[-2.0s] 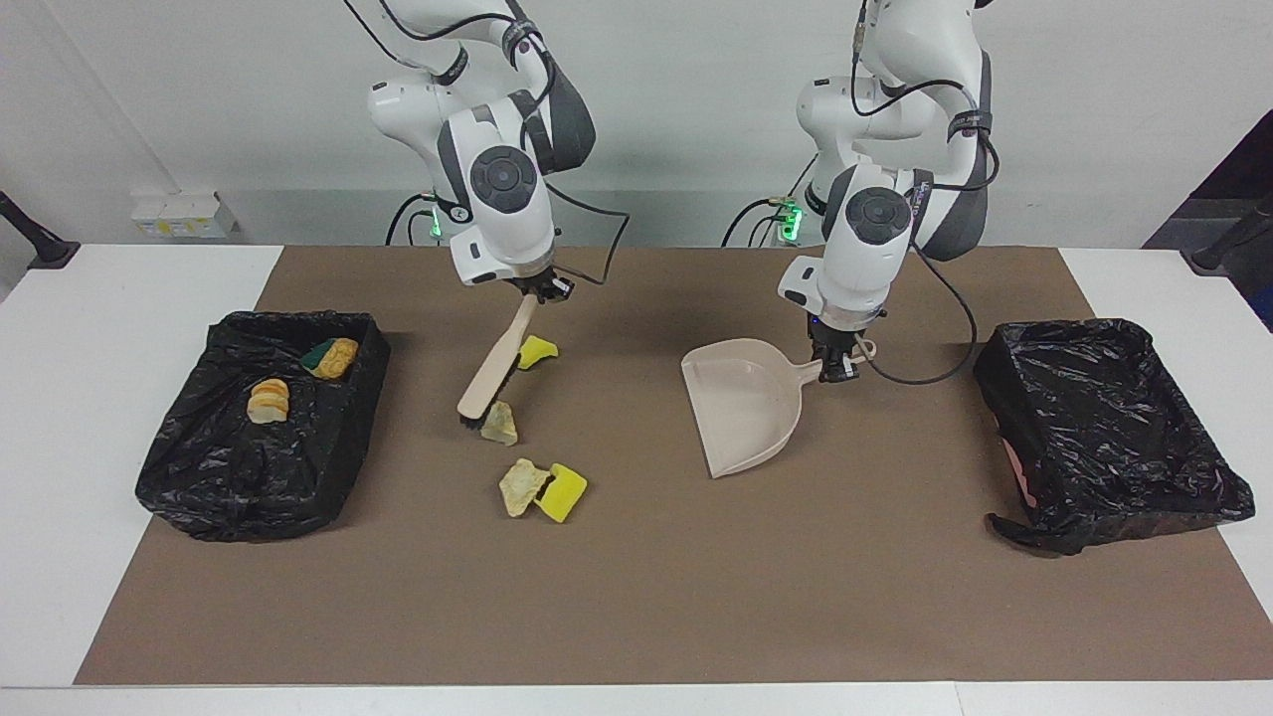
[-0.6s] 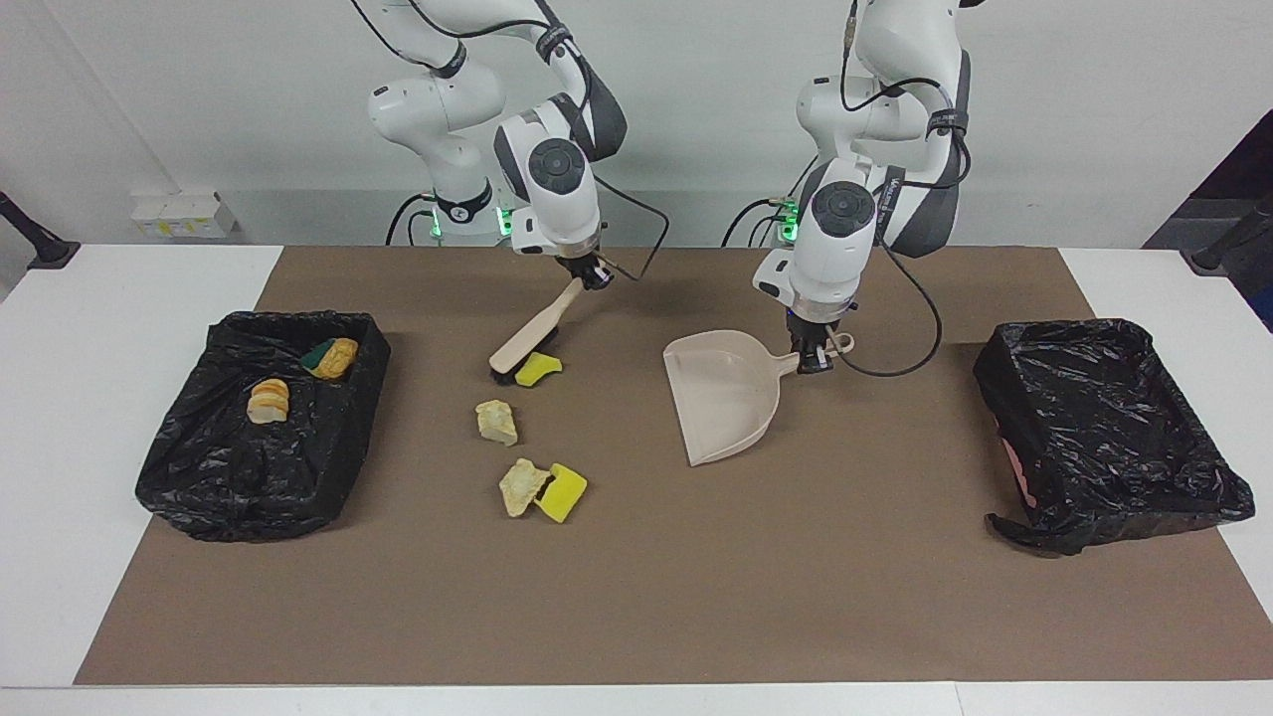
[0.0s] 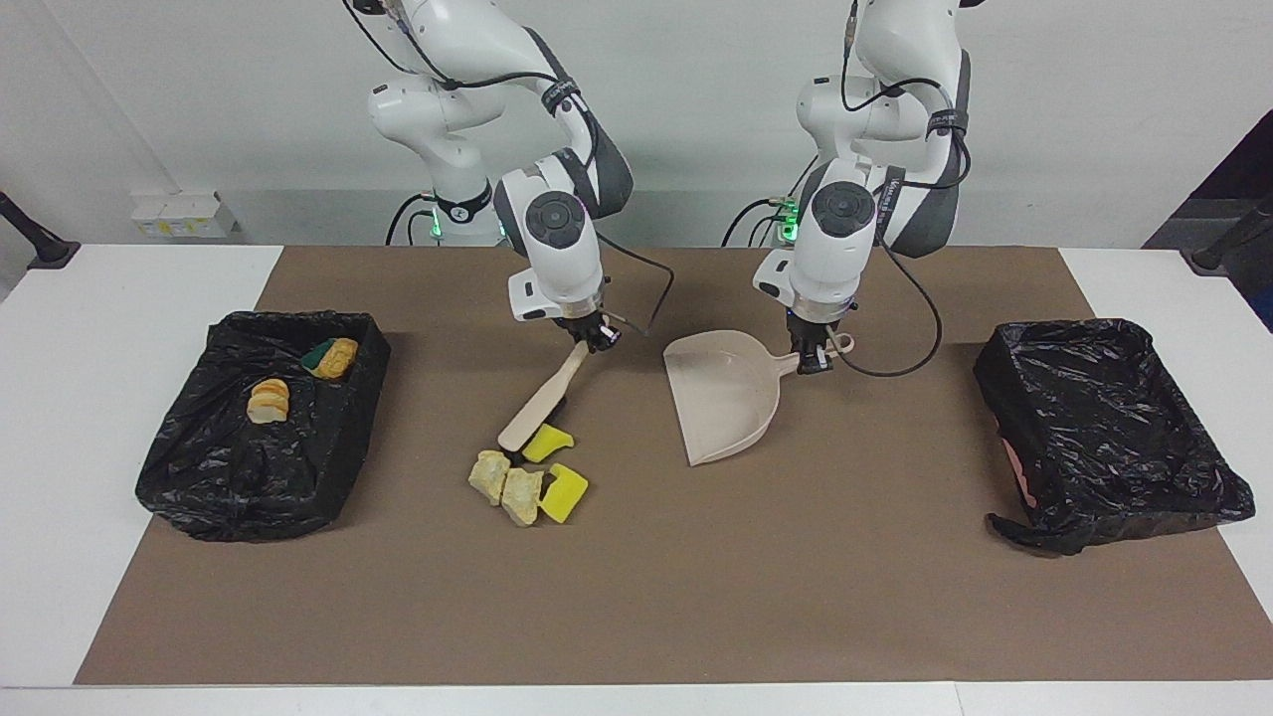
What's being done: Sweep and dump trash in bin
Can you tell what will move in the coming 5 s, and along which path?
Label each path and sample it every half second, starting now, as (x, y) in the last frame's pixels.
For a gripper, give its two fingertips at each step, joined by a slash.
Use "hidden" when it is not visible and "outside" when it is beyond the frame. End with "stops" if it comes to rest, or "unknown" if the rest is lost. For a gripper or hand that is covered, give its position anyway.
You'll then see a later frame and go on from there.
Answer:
beige hand brush: (543, 400) (534, 402) (504, 419) (502, 429) (505, 436) (464, 453) (463, 465) (536, 449) (613, 405) (646, 371) (626, 375)
beige dustpan: (728, 392) (728, 392) (728, 392) (728, 392) (728, 392) (729, 399) (716, 413) (692, 424) stops
small yellow-green sponge piece: (547, 442) (552, 447) (553, 447) (553, 447) (553, 447) (553, 447) (558, 447) (593, 437) (667, 400) (696, 386) (690, 390)
larger yellow-green sponge piece: (563, 491) (565, 491) (565, 491) (565, 491) (565, 491) (565, 491) (576, 496) (608, 510) (650, 491) (666, 483) (666, 483)
pale bread chunk: (489, 475) (489, 475) (489, 475) (489, 475) (489, 475) (489, 475) (508, 473) (567, 457) (644, 413) (674, 393) (663, 405)
pale bread chunk: (521, 495) (521, 495) (521, 495) (521, 495) (521, 495) (521, 495) (535, 496) (581, 497) (655, 473) (684, 463) (684, 463)
robot's left gripper: (797, 358)/(803, 372) (797, 358)/(803, 372) (797, 358)/(803, 373) (798, 358)/(804, 373) (798, 358)/(804, 373) (797, 358)/(804, 373) (791, 364)/(801, 379) (757, 372)/(766, 386) stops
robot's right gripper: (581, 342)/(593, 348) (568, 332)/(582, 337) (504, 349)/(519, 352) (485, 356)/(501, 355) (483, 365)/(498, 362) (431, 379)/(447, 377) (428, 400)/(444, 398) (511, 384)/(526, 381) (589, 344)/(603, 339) (611, 311)/(625, 306) (592, 304)/(606, 300)

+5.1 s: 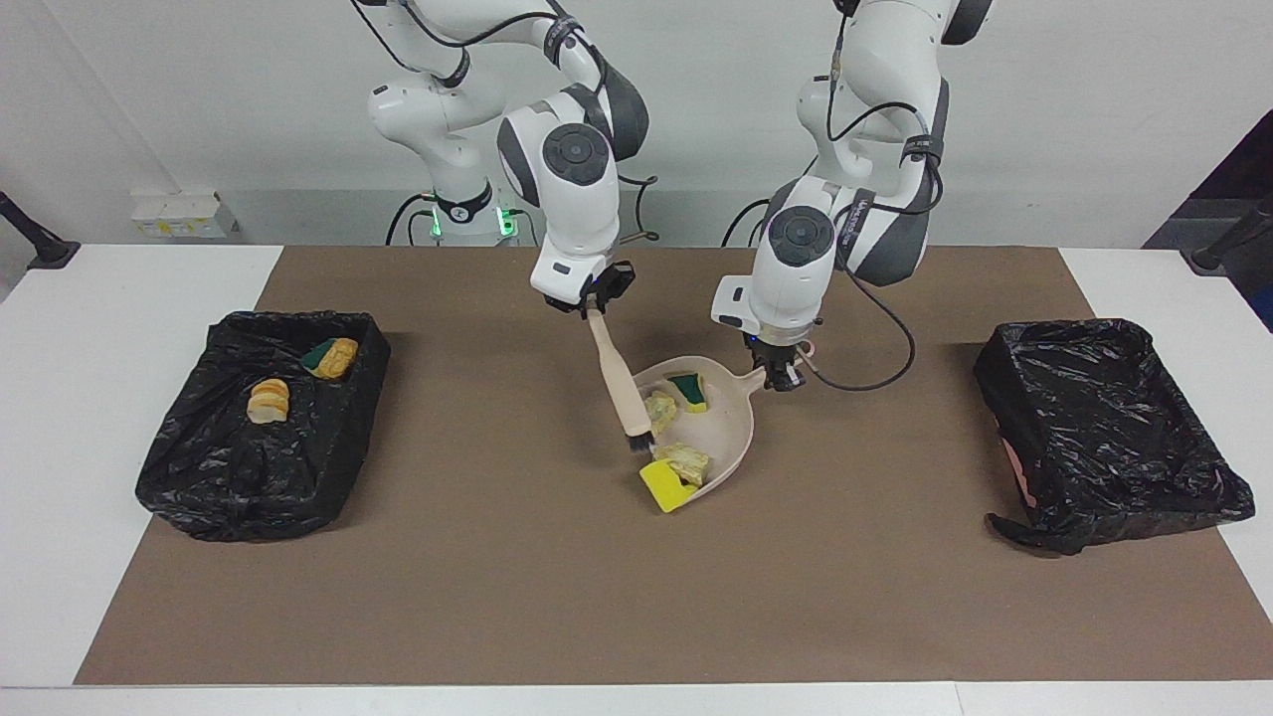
beige hand brush: (619, 378) (595, 437) (631, 413) (639, 367) (648, 344) (664, 321) (679, 299) (686, 304) (686, 312) stops
beige dustpan: (696, 424) (700, 426) (701, 426) (706, 429) (742, 433) (833, 411) (961, 373) (1102, 360) (1180, 368) (1216, 369) (1236, 328)
small yellow-green sponge piece: (688, 392) (690, 392) (693, 394) (706, 401) (739, 402) (829, 379) (957, 344) (1095, 333) (1153, 353) (1144, 384) (1118, 402)
larger yellow-green sponge piece: (666, 483) (671, 485) (681, 469) (687, 437) (719, 440) (809, 417) (937, 379) (1070, 367) (1117, 396) (1110, 436) (1110, 442)
pale bread chunk: (658, 410) (660, 414) (664, 410) (677, 399) (705, 402) (792, 377) (919, 336) (1050, 328) (1094, 351) (1082, 374) (1082, 374)
pale bread chunk: (684, 463) (689, 463) (701, 460) (713, 455) (748, 461) (841, 442) (969, 407) (1106, 391) (1144, 426) (1115, 484) (1120, 491)
robot's left gripper: (760, 372)/(770, 386) (763, 374)/(773, 388) (764, 375)/(774, 389) (770, 385)/(779, 400) (810, 397)/(819, 412) (912, 379)/(922, 396) (1049, 349)/(1058, 367) (1202, 323)/(1214, 340) outside outside outside
robot's right gripper: (582, 317)/(597, 313) (552, 375)/(567, 370) (584, 354)/(597, 347) (581, 311)/(593, 304) (595, 292)/(608, 286) (639, 259)/(653, 258) (663, 237)/(677, 236) (670, 247)/(683, 247) (674, 258)/(687, 258) stops

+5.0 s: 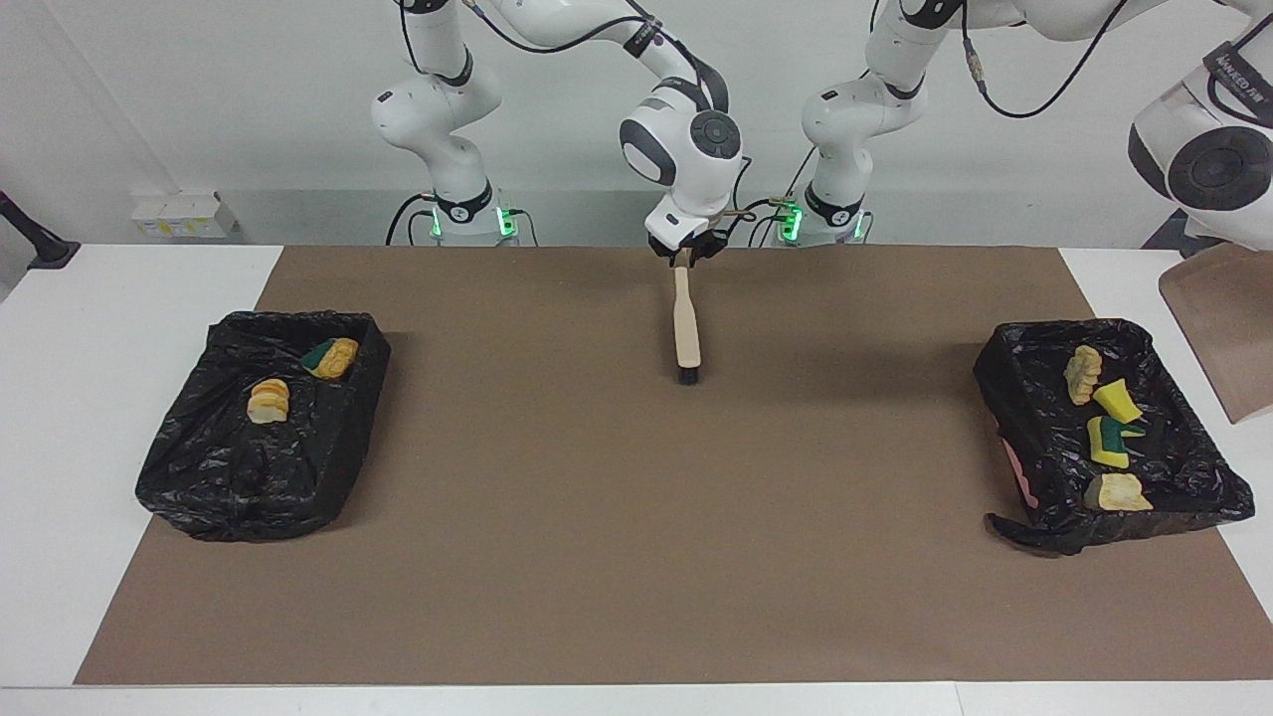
beige dustpan: (1237, 328) (1168, 342) (1058, 390) (935, 444) (846, 467) (754, 482) (738, 487) stops
robot's left gripper: outside outside (1153, 312)/(1171, 329) (1006, 373)/(1024, 387) (899, 395)/(915, 407) (780, 399)/(797, 406) (727, 400)/(745, 402) (710, 414)/(728, 413) (707, 416)/(750, 414) (762, 420)/(818, 414) (882, 378)/(943, 377)
robot's right gripper: (672, 264)/(690, 265) (671, 269)/(691, 269) (620, 268)/(663, 275) (509, 243)/(566, 255) (406, 224)/(469, 237) (342, 220)/(410, 232) (340, 221)/(408, 233) (336, 221)/(404, 234) (333, 221)/(401, 234) (330, 224)/(399, 236) (320, 224)/(388, 237)

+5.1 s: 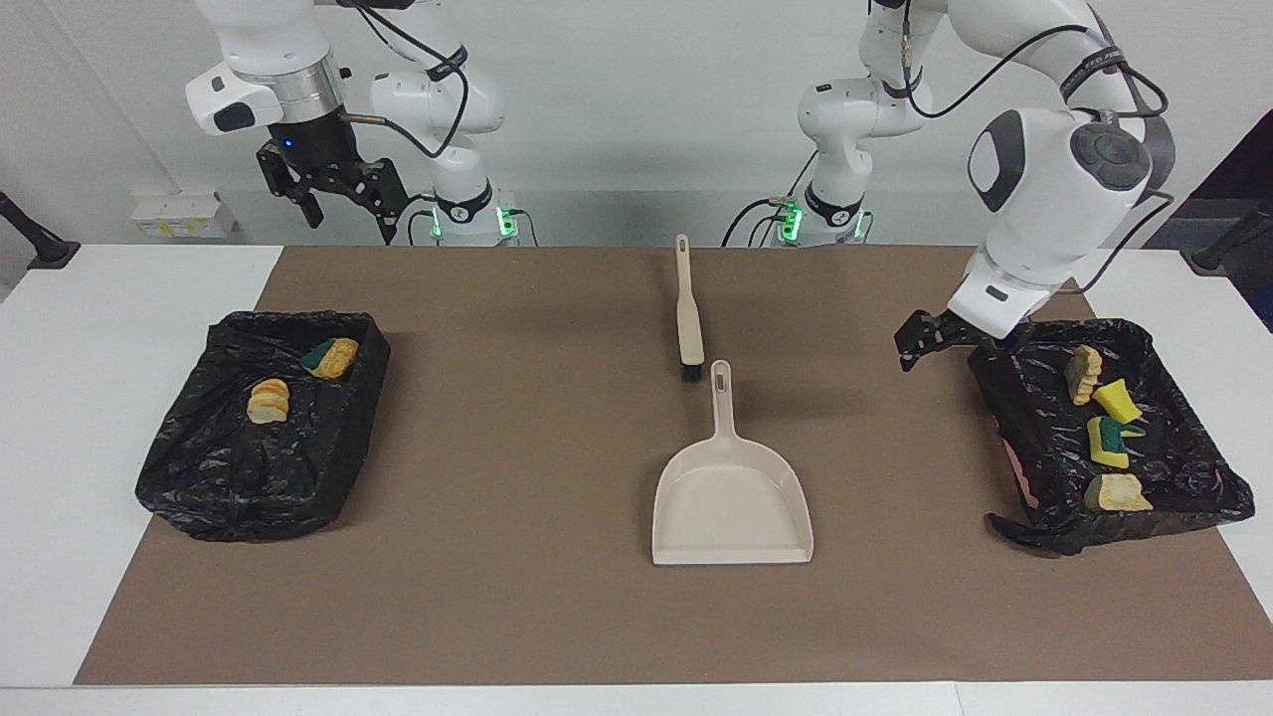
robot's left gripper: (910, 365)/(972, 365) (1012, 305)/(1080, 310) (1007, 281)/(1076, 286) stops

